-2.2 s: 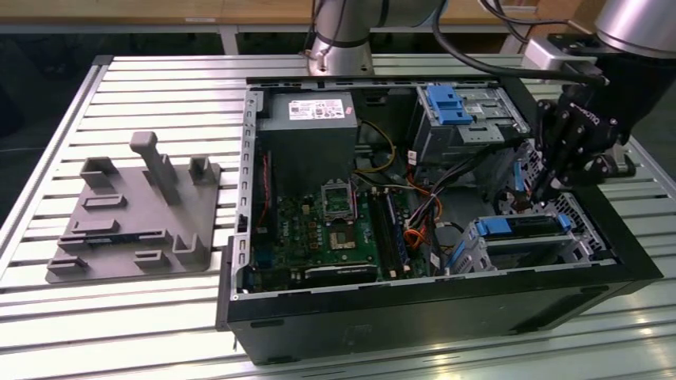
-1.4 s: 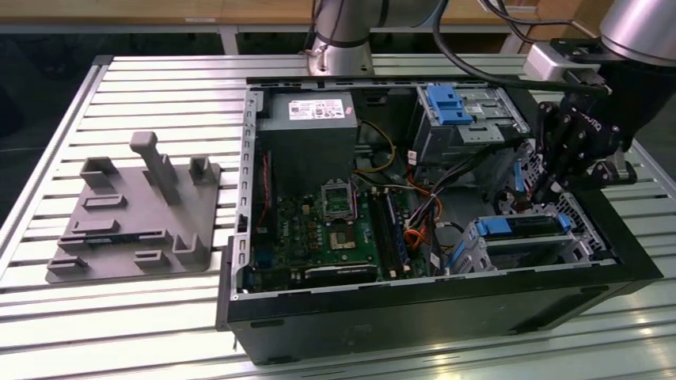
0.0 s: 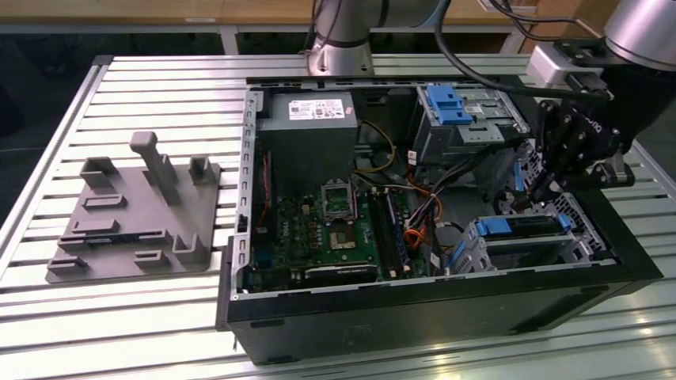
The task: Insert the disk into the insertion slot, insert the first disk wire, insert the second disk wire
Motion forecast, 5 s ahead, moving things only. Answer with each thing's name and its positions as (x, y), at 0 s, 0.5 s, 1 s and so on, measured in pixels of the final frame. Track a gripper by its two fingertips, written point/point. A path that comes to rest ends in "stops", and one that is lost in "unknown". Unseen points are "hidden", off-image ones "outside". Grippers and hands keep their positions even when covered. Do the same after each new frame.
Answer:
gripper: (538, 195)/(541, 199) (538, 195)/(541, 200) (539, 195)/(542, 200) (539, 197)/(542, 201) (540, 199)/(543, 204) (544, 206)/(547, 211) stops

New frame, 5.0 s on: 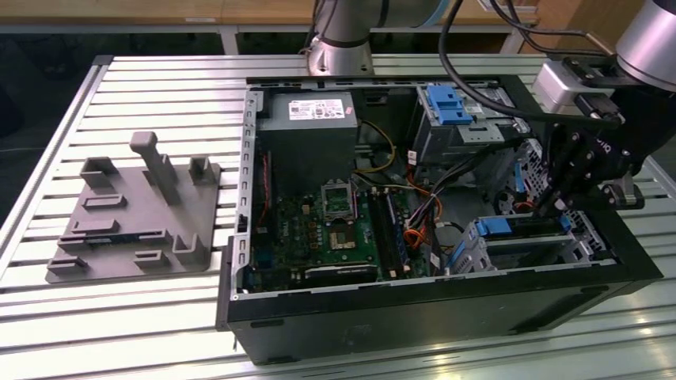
gripper: (544, 211)/(547, 216) (543, 212)/(546, 217) (543, 213)/(546, 217) (542, 213)/(545, 218) (542, 214)/(545, 219) (541, 215)/(544, 219) (541, 216)/(544, 220) (540, 217)/(543, 222) (539, 210)/(548, 226) (547, 198)/(558, 217) (557, 186)/(570, 204)

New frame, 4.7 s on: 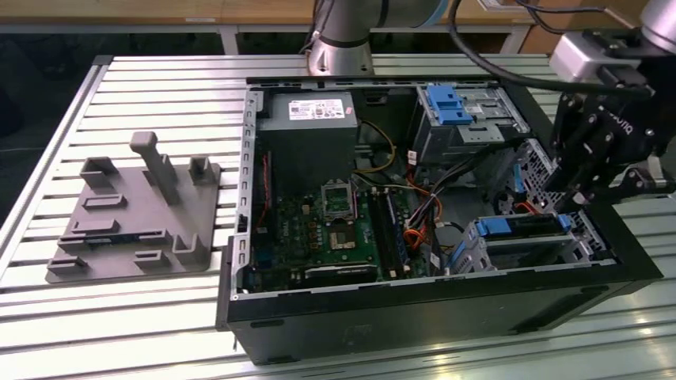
gripper: (551, 194)/(563, 212) (562, 181)/(574, 200) (563, 178)/(576, 197) (564, 178)/(577, 197) (564, 178)/(577, 197) (564, 177)/(577, 196) (562, 171)/(575, 190) (556, 163)/(569, 180) (554, 162)/(567, 178) (549, 159)/(563, 172) (540, 155)/(553, 167)

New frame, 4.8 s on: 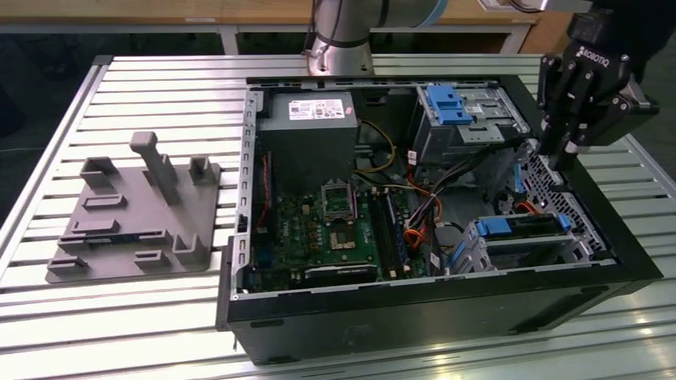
gripper: (545, 156)/(558, 169) (534, 154)/(547, 166) (527, 155)/(540, 167) (526, 159)/(540, 170) (520, 161)/(534, 172) (520, 165)/(534, 176) (518, 167)/(532, 177) (518, 163)/(532, 173) (517, 160)/(531, 169) (515, 164)/(528, 173) (515, 169)/(529, 179)

